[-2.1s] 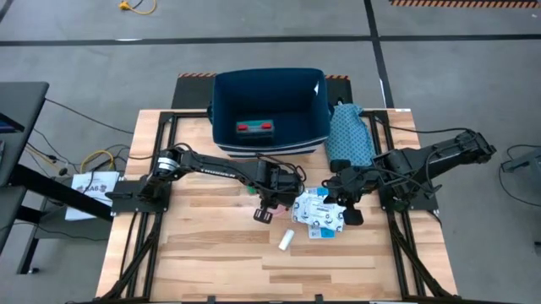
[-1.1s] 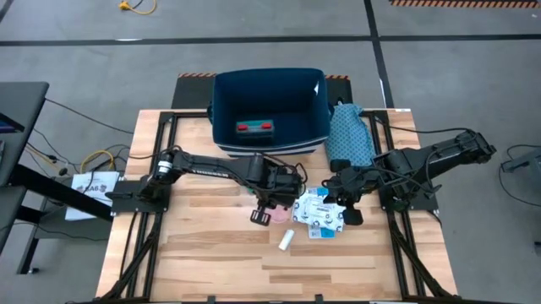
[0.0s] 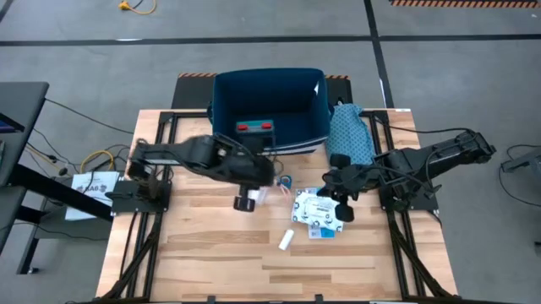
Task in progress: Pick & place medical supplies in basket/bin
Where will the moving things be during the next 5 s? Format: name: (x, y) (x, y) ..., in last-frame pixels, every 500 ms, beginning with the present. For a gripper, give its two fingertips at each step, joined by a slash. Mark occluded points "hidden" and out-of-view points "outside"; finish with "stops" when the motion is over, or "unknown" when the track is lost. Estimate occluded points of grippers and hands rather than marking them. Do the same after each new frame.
clear bottle with pink lid: (262, 189) (255, 165) (240, 140) (234, 109) (256, 99) (259, 104) (260, 106) (276, 114) (285, 123) stops
robot's left gripper: (265, 178)/(265, 178) (251, 141)/(251, 141) (247, 116)/(247, 116) (248, 79)/(248, 79) (261, 75)/(261, 75) (266, 83)/(266, 83) (273, 87)/(273, 87) (281, 95)/(281, 95) (280, 93)/(282, 100) (273, 99)/(275, 109) (260, 113)/(259, 126)
robot's right gripper: (317, 194)/(317, 194) (301, 171)/(301, 171) (298, 153)/(298, 153) (299, 127)/(299, 127) (298, 105)/(298, 105) (288, 114)/(288, 114) stops

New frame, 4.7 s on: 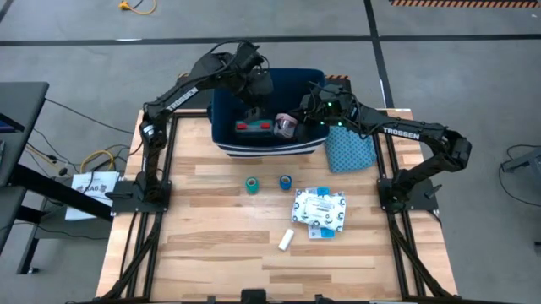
robot's left gripper: (269, 104)/(270, 115) (251, 131)/(249, 144) (248, 160)/(245, 174) (246, 193)/(244, 209) (253, 199)/(254, 215) (260, 192)/(261, 207) (267, 193)/(265, 206) (265, 186)/(266, 198) stops
robot's right gripper: (288, 112)/(288, 112) (288, 111)/(288, 111) (298, 106)/(298, 106) (324, 162)/(324, 162) (342, 193)/(342, 193) (350, 203)/(350, 203) (355, 209)/(355, 209) (353, 209)/(354, 208) (346, 216)/(352, 212) (341, 218)/(349, 215) (338, 219)/(345, 217)

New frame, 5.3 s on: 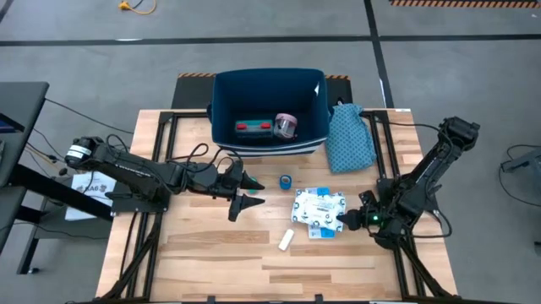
white patterned pouch: (319, 209) (318, 210) (316, 210) (315, 210) (315, 210) (314, 210) (317, 210) (318, 209) (318, 206) (315, 175) (312, 145)
robot's left gripper: (265, 188)/(265, 200) (265, 188)/(265, 200) (263, 190)/(265, 201) (282, 207)/(282, 217) (277, 199)/(277, 208) (291, 208)/(290, 212) (297, 210)/(297, 214) (297, 211)/(297, 214) (293, 206)/(292, 210) (275, 199)/(275, 203) (258, 189)/(258, 194)
robot's right gripper: (337, 217)/(343, 215) (331, 217)/(339, 215) (330, 217)/(338, 215) (330, 217)/(337, 215) (329, 218)/(337, 216) (329, 218)/(337, 216) (326, 218)/(332, 215) (324, 216)/(328, 214) (325, 213)/(328, 211) (324, 197)/(325, 192) (323, 160)/(325, 153)

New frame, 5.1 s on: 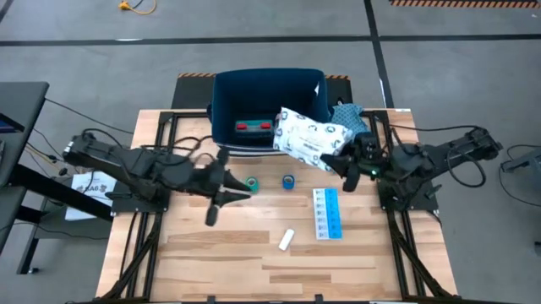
white patterned pouch: (312, 139) (289, 132) (266, 125) (253, 122) (257, 124) (261, 127) stops
robot's left gripper: (253, 190)/(252, 195) (234, 178)/(234, 183) (233, 158)/(233, 163) (235, 139)/(235, 143) (240, 134)/(240, 137) (241, 134)/(241, 138) (241, 135)/(241, 139) (240, 130)/(241, 133) (241, 143)/(241, 146) (242, 169)/(241, 173) (242, 177)/(241, 181)
robot's right gripper: (320, 154)/(322, 147) (287, 120)/(292, 113) (260, 111)/(263, 108) (263, 129)/(267, 125) (280, 124)/(284, 119) (276, 132)/(285, 119) (278, 120)/(286, 108) (305, 117)/(314, 102) (319, 154)/(331, 141) (326, 200)/(344, 192) (301, 230)/(318, 226)

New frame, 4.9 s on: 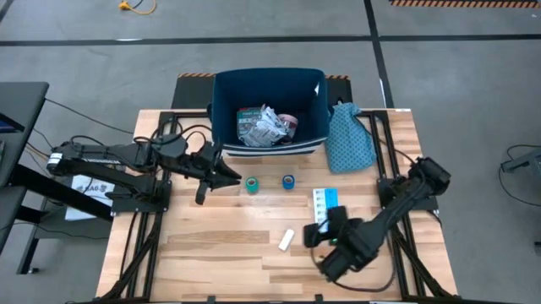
robot's left gripper: (242, 178)/(241, 182) (247, 175)/(247, 179) (269, 184)/(269, 188) (297, 190)/(297, 194) (309, 196)/(310, 200) (308, 206)/(309, 207) (303, 203)/(303, 203) (307, 215)/(307, 215) (307, 217)/(307, 217) (306, 214)/(306, 214) (304, 219)/(304, 219)
robot's right gripper: (310, 225)/(328, 222) (294, 216)/(305, 199) (330, 186)/(342, 169) (355, 184)/(358, 167) (351, 198)/(355, 188) (348, 198)/(354, 190) (349, 199)/(357, 195) (345, 204)/(354, 200) (343, 210)/(353, 205) (339, 213)/(350, 208) (336, 216)/(347, 211)

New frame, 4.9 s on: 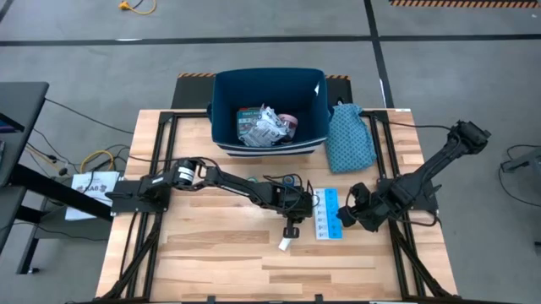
blue and white pill organizer: (327, 214) (327, 214) (327, 214) (326, 213) (325, 213) (325, 215) (325, 217) (325, 218) (325, 216) (322, 209) (320, 205)
robot's left gripper: (303, 219)/(303, 219) (306, 220)/(306, 220) (307, 219)/(307, 219) (312, 220)/(312, 220) (313, 218)/(313, 218) (314, 219)/(314, 219) (314, 218)/(314, 218) (312, 221)/(312, 221) (308, 219)/(308, 219) (299, 209)/(299, 209) (273, 186)/(273, 186)
robot's right gripper: (337, 215)/(347, 210) (334, 218)/(344, 214) (334, 218)/(342, 214) (333, 218)/(342, 213) (326, 215)/(334, 210) (318, 223)/(325, 218) (317, 226)/(322, 222) (318, 225)/(321, 223) (319, 225)/(320, 224) (317, 218)/(318, 216) (306, 204)/(307, 201)

